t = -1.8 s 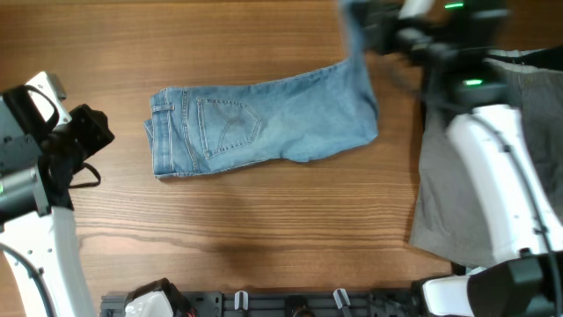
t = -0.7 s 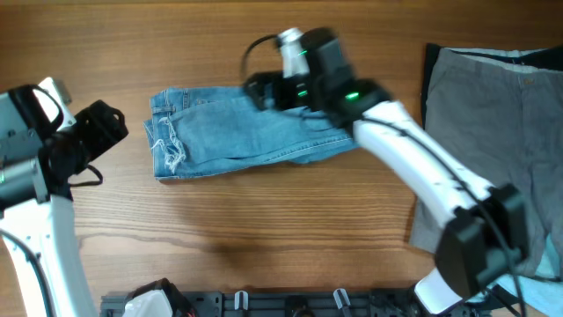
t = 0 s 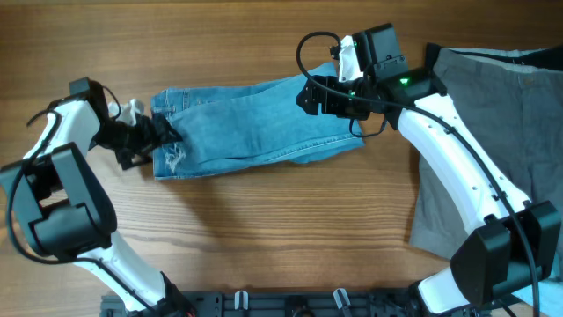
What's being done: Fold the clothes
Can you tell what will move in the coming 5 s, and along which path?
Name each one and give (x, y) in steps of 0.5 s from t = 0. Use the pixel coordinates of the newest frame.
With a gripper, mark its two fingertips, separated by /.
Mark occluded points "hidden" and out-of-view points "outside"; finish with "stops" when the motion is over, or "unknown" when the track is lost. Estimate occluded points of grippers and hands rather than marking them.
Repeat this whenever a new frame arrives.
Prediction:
blue denim jeans: (253, 126) (235, 130) (216, 127) (252, 131) (253, 134) (254, 135) (254, 136) (254, 136) (254, 136) (257, 136) (275, 141)
robot's left gripper: (154, 158)/(182, 139) (181, 157)/(182, 156) (154, 107)/(156, 106) (245, 111)/(249, 111) (236, 121)/(278, 118) (210, 102)/(246, 90) (217, 93)/(231, 90) (176, 100)/(226, 93) (177, 108)/(219, 103) (209, 142)/(240, 134) (238, 144)/(239, 143)
robot's right gripper: (299, 101)/(331, 105) (307, 106)/(342, 110) (311, 108)/(347, 113) (315, 112)/(351, 117) (318, 111)/(356, 116) (294, 96)/(318, 95) (270, 135)/(271, 135) (275, 152)/(276, 152) (293, 116)/(294, 116) (303, 124)/(303, 124) (305, 124)/(305, 124)

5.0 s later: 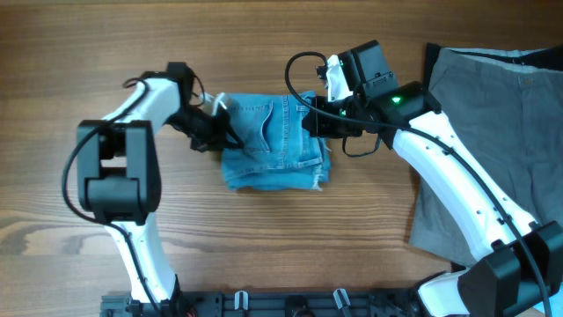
blue denim jeans: (275, 141) (163, 94) (113, 78) stops
robot's left gripper: (238, 144)/(239, 143) (104, 73)/(105, 72) (104, 128)/(119, 93) (106, 104)/(139, 79) (129, 130)/(185, 128) stops
robot's right gripper: (305, 124)/(305, 124) (312, 121)/(313, 121) (317, 121)/(318, 121) (331, 110)/(339, 110) (351, 120)/(401, 115) (342, 121)/(391, 117) (386, 109)/(447, 93) (414, 166)/(470, 158) (394, 166)/(438, 162) (394, 165)/(434, 164) (394, 165)/(434, 164)

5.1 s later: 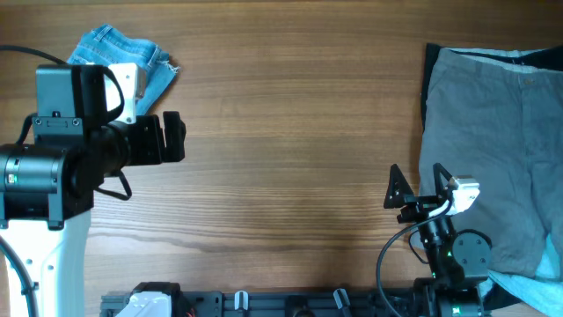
robot's left gripper: (128, 130)/(184, 129) (120, 124)/(181, 128) (153, 148)/(204, 156) (163, 166)/(210, 176) stops

